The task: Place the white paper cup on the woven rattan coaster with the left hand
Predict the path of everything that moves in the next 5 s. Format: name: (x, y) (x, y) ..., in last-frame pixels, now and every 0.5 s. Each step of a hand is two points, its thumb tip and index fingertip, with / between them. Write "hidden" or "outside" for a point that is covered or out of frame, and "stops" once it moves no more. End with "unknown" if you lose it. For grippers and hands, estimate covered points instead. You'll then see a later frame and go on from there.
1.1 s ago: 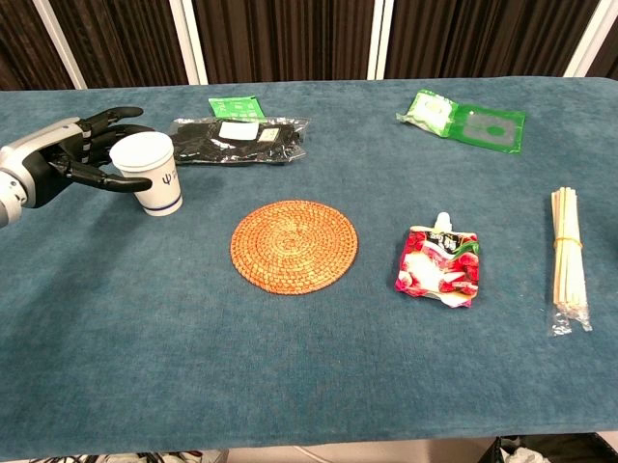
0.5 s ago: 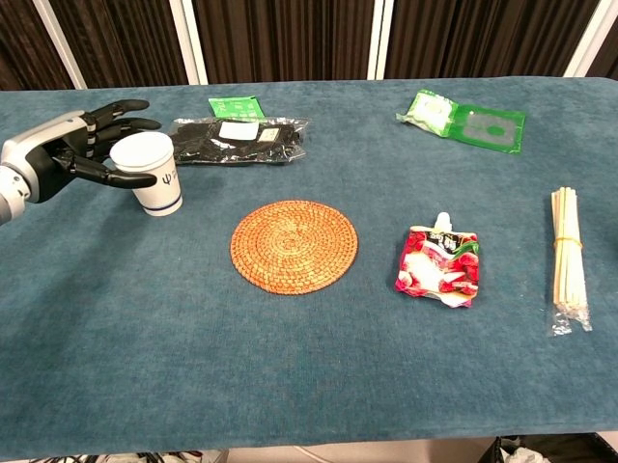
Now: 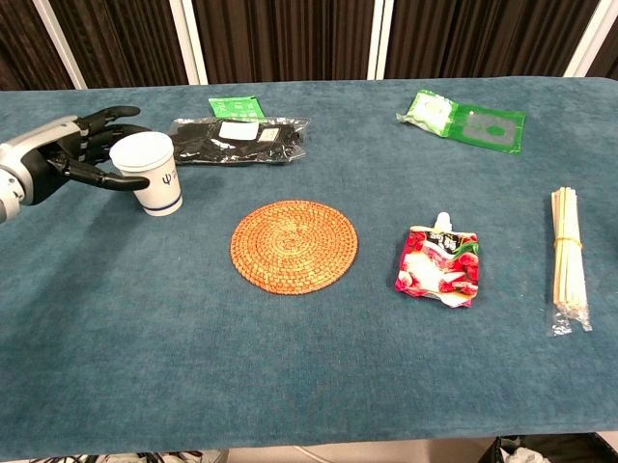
white paper cup: (149, 173) (149, 173) (151, 173) (154, 163) (183, 148) (235, 159) (279, 186) (295, 208) stops
left robot hand: (148, 183)/(139, 110) (159, 193)/(152, 126) (164, 188)/(156, 131) (170, 170)/(177, 121) (199, 146)/(214, 97) (252, 157)/(269, 107) (300, 189)/(308, 140) (311, 238)/(318, 159) (252, 228)/(267, 132) outside outside

